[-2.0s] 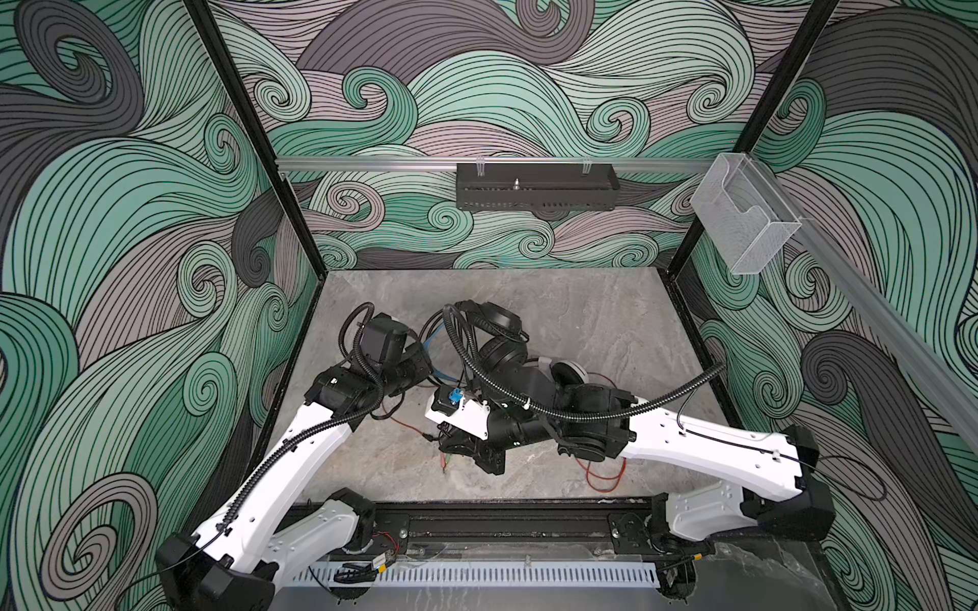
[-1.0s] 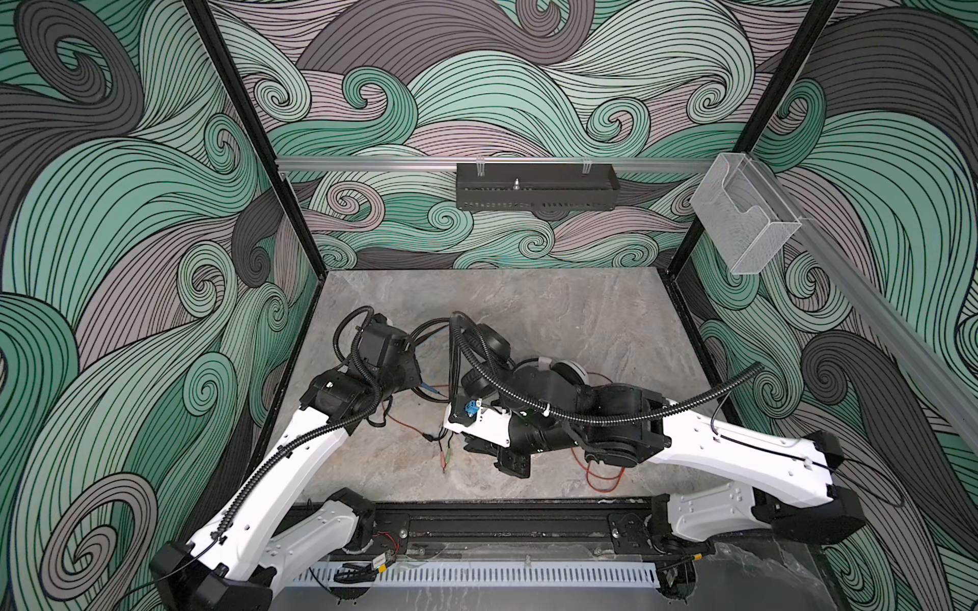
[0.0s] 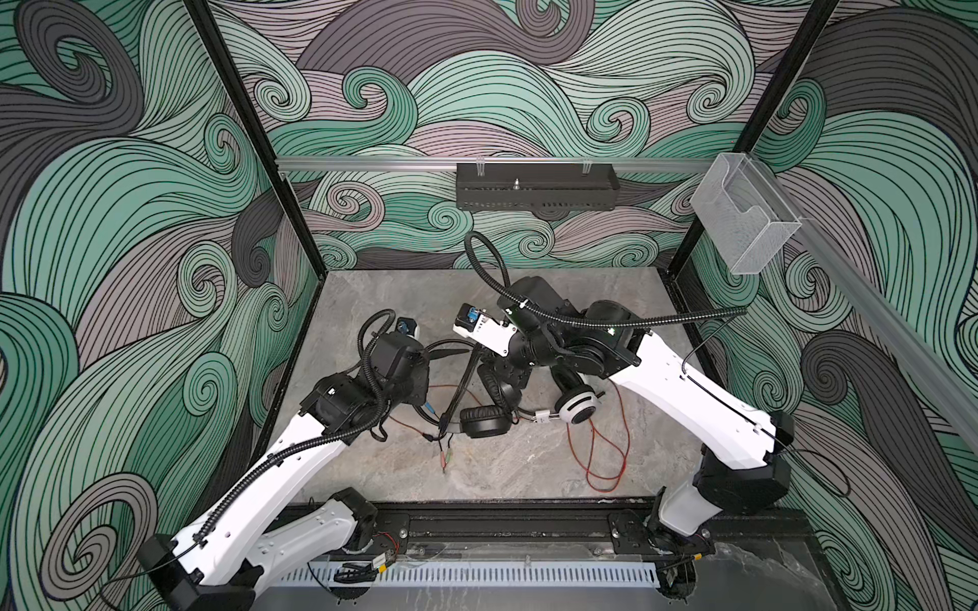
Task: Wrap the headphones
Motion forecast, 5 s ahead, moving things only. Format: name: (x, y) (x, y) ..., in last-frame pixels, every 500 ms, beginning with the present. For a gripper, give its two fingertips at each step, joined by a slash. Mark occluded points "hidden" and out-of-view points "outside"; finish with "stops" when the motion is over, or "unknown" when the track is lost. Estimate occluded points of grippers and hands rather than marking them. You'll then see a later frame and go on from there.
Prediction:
black and blue headphones: (472, 390) (477, 393) (481, 397) (483, 405) (481, 409) (473, 389) (460, 338) (447, 306) (442, 309) (442, 313) (438, 315)
robot's left gripper: (414, 372)/(415, 372) (427, 372)/(428, 372) (432, 374)/(433, 374) (433, 378)/(434, 378) (431, 385)/(431, 385) (428, 377)/(429, 377) (414, 335)/(414, 335) (408, 308)/(409, 308) (407, 315)/(407, 314) stops
robot's right gripper: (485, 358)/(487, 355) (505, 353)/(506, 349) (511, 356)/(512, 352) (507, 363)/(511, 354) (516, 362)/(524, 347) (537, 354)/(557, 333) (553, 350)/(588, 323) (555, 363)/(590, 337) (546, 362)/(580, 337) (542, 361)/(576, 336) (540, 354)/(574, 327)

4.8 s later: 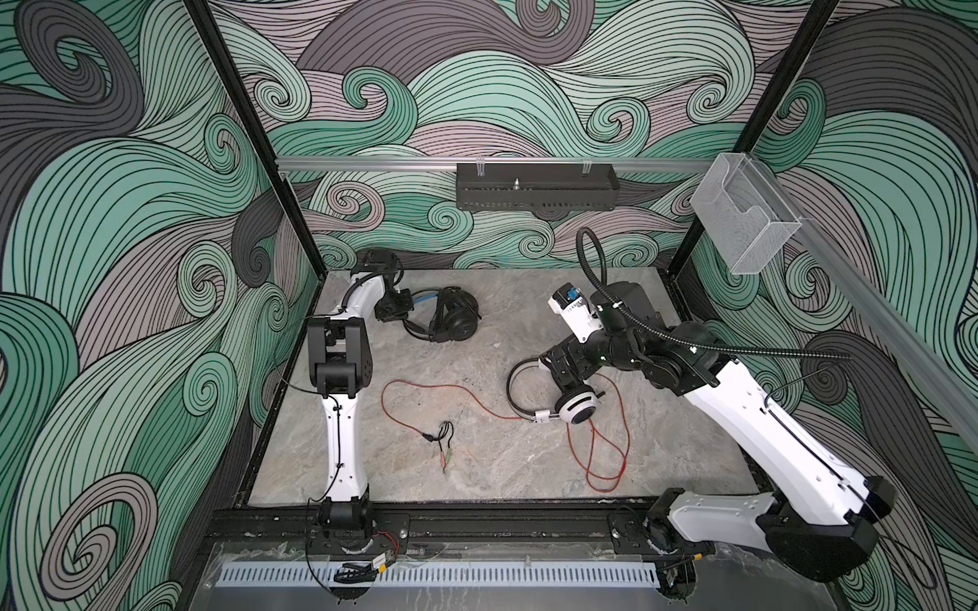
white headphones with red cable: (553, 391) (553, 391) (553, 391) (553, 391) (553, 391) (552, 391) (544, 379) (539, 371) (536, 383) (535, 388) (551, 378)
robot's left gripper: (403, 318)/(407, 317) (389, 319)/(405, 314) (390, 319)/(415, 311) (484, 377)/(511, 373) (492, 390)/(513, 388) (500, 391)/(511, 391) (503, 382)/(504, 382) (500, 334)/(500, 335) (506, 336)/(507, 336) (507, 340)/(507, 340) (498, 331)/(518, 351)
robot's right gripper: (542, 358)/(576, 332) (540, 353)/(574, 326) (548, 356)/(583, 330) (567, 387)/(603, 363) (574, 391)/(610, 366) (576, 391)/(612, 367) (576, 391)/(613, 369) (567, 372)/(601, 350) (542, 369)/(569, 348) (536, 364)/(550, 355) (537, 366)/(548, 360)

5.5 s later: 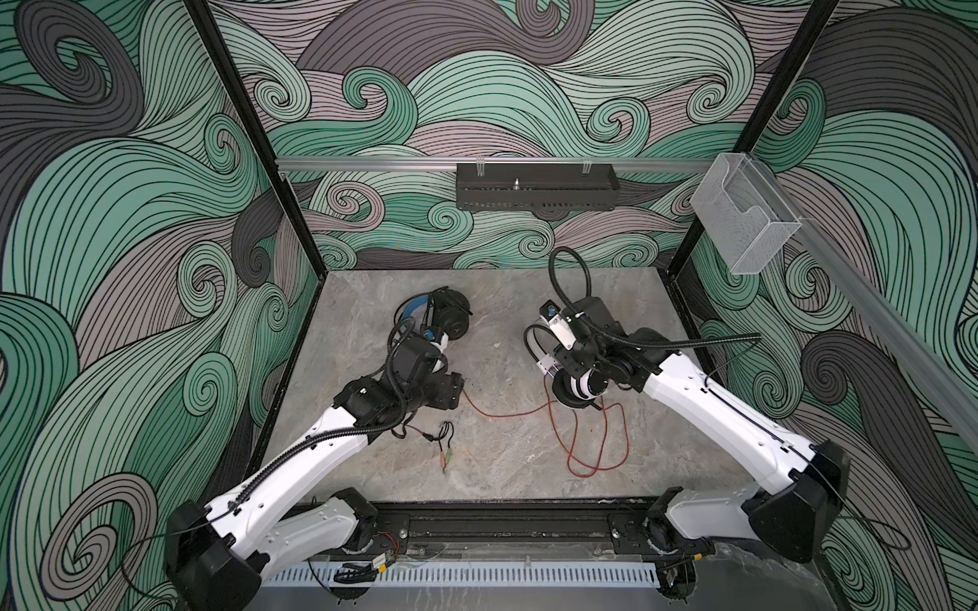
white headphones with red cable: (567, 368) (552, 382) (537, 397) (523, 411) (518, 408) (513, 406) (512, 403) (524, 373) (527, 386) (531, 393) (533, 394)
robot's left gripper: (435, 378)/(464, 384) (409, 387)/(437, 383) (417, 396)/(444, 392) (435, 395)/(458, 391) (434, 396)/(458, 396) (455, 391)/(475, 392) (470, 390)/(470, 390) (484, 340)/(485, 341) (496, 344)/(497, 345) stops
robot's right gripper: (561, 351)/(574, 338) (536, 375)/(540, 367) (514, 420)/(520, 406) (536, 379)/(542, 372) (532, 389)/(552, 365) (547, 401)/(574, 378) (559, 384)/(589, 365) (540, 357)/(566, 339) (529, 365)/(549, 349) stops

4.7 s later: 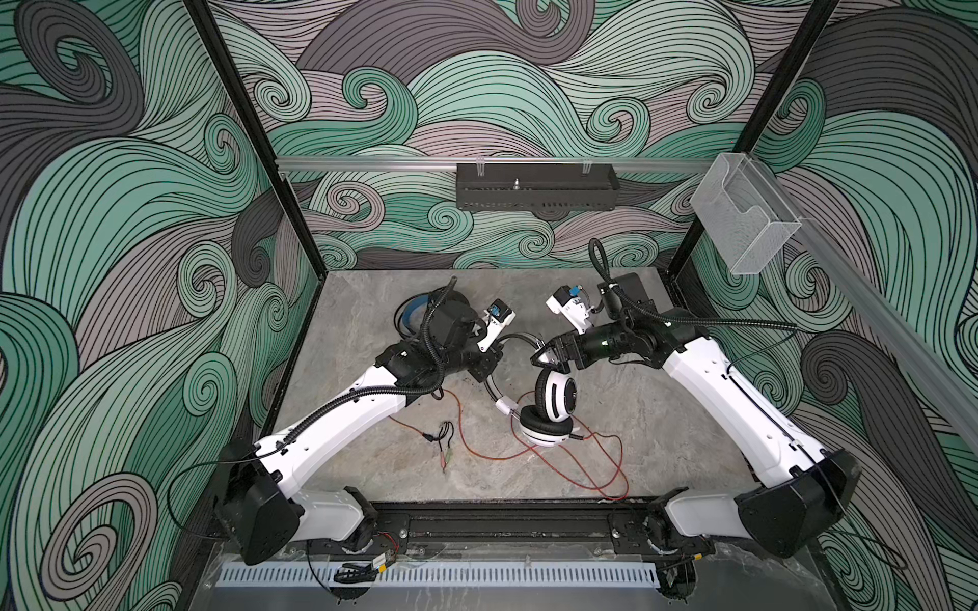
white headphones with red cable: (533, 394) (533, 394) (550, 381) (566, 367) (561, 377) (541, 403) (529, 419) (529, 420) (529, 420) (529, 420) (520, 405)
robot's left gripper: (501, 346)/(502, 347) (501, 349)/(502, 350) (493, 336)/(517, 357) (436, 372)/(470, 383) (408, 381)/(442, 384) (404, 383)/(439, 386) (400, 402)/(432, 397) (460, 397)/(485, 398) (477, 410)/(495, 413) (484, 412)/(485, 412) (476, 382)/(477, 383)
robot's right gripper: (533, 361)/(551, 352) (532, 359)/(541, 354) (537, 356)/(547, 351) (562, 342)/(578, 332) (551, 376)/(560, 360) (513, 418)/(523, 400) (497, 432)/(522, 398) (542, 407)/(578, 383) (564, 413)/(603, 394) (567, 412)/(605, 394) (565, 413)/(599, 386)

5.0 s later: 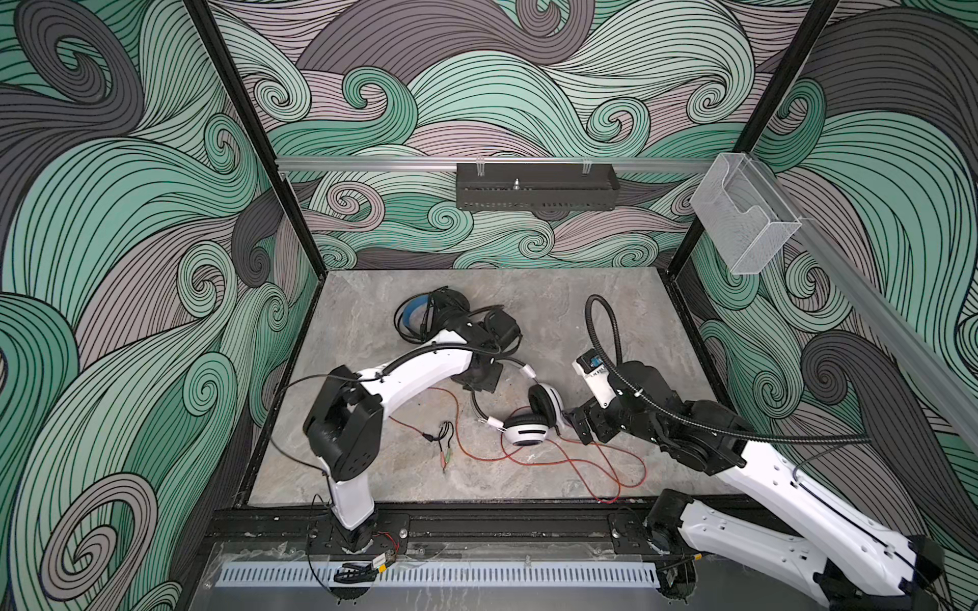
white headphones with red cable: (520, 405) (486, 335) (481, 325) (477, 313) (471, 314) (478, 337) (501, 380) (514, 398) (523, 402) (525, 405) (528, 408)
robot's left gripper: (476, 382)/(477, 383) (433, 315)/(434, 316) (419, 304)/(421, 304) (411, 298)/(412, 298) (406, 297)/(407, 297) (424, 323)/(425, 323) (455, 354)/(456, 354) (467, 368)/(468, 369) (473, 374)/(473, 374) stops
robot's right gripper: (565, 413)/(599, 386) (553, 404)/(580, 366) (540, 386)/(558, 360) (541, 385)/(552, 371) (561, 369)/(562, 368) (550, 340)/(550, 338) (528, 357)/(530, 343) (533, 357)/(538, 325) (538, 345)/(551, 302) (541, 342)/(555, 292) (544, 342)/(557, 288)

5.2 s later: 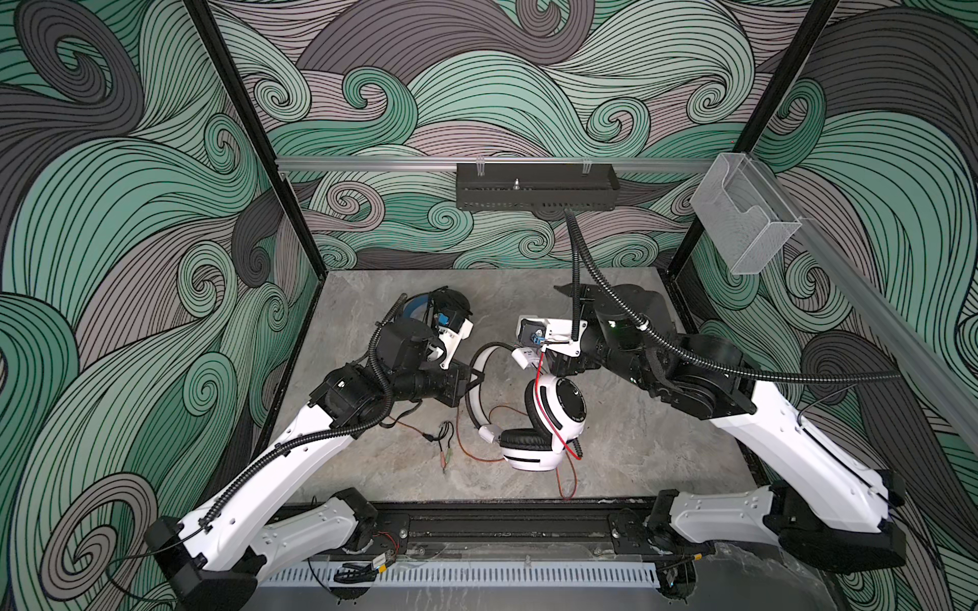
white headphones with red cable: (529, 409) (534, 408) (534, 368) (528, 314) (523, 284) (513, 268) (501, 253) (491, 242) (475, 231) (460, 236) (458, 254)
robot's left gripper: (482, 377)/(483, 377) (489, 370)/(489, 371) (485, 325)/(486, 326) (460, 289)/(461, 289) (459, 275)/(460, 275) (458, 272)/(459, 272) (445, 264)/(446, 264) (436, 258)/(437, 258) (420, 254)/(421, 253) (411, 263)/(412, 263) (405, 280)/(406, 279)
robot's right gripper: (545, 342)/(557, 288) (545, 346)/(559, 292) (556, 327)/(588, 283) (558, 343)/(589, 310) (521, 336)/(541, 311) (497, 335)/(512, 317) (483, 356)/(493, 344) (472, 374)/(478, 367) (484, 394)/(484, 394) (502, 407)/(503, 406) (516, 393)/(516, 391)

